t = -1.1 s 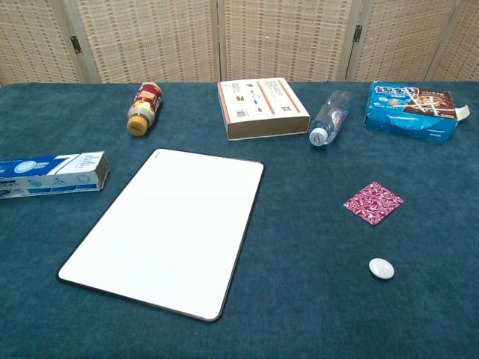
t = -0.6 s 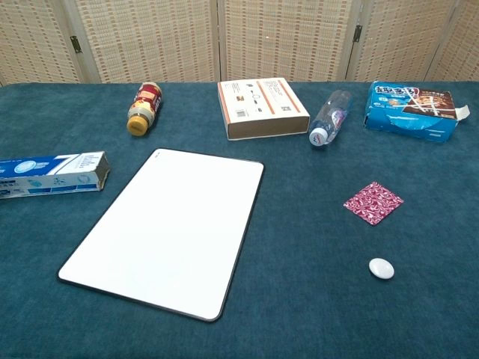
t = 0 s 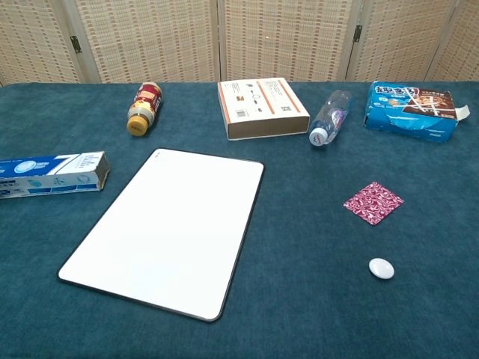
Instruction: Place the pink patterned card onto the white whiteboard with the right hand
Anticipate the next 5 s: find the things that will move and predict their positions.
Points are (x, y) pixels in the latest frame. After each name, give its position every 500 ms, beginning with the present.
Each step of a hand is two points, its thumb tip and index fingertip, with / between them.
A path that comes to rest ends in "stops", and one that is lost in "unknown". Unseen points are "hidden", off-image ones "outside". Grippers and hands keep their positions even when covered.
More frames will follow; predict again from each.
pink patterned card: (373, 203) (373, 203) (373, 203) (373, 203) (373, 202) (372, 202) (358, 184) (254, 177) (214, 191) (207, 194) (207, 194)
right robot hand: outside (427, 192)/(393, 166) (400, 206)/(366, 183) (394, 212)/(359, 188) (390, 214)/(357, 192) (388, 214)/(355, 192) (372, 197)/(341, 174) (272, 189)/(237, 168) (233, 192)/(198, 159) (280, 189)/(231, 149) (349, 222)/(302, 191)

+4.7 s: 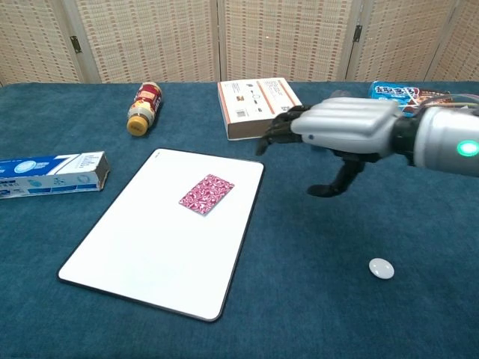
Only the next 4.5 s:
white round magnet: (382, 268) (382, 268) (382, 268) (381, 268) (373, 260) (327, 229) (246, 191) (211, 188) (203, 191) (203, 191)
right robot hand: (309, 190)/(259, 153) (370, 238)/(324, 209) (406, 273)/(365, 250) (395, 276)/(363, 258) (385, 268)/(359, 254) (337, 237)/(315, 223) (255, 198)/(236, 185) (219, 191)/(199, 177) (239, 180)/(211, 152) (350, 157)/(319, 112)

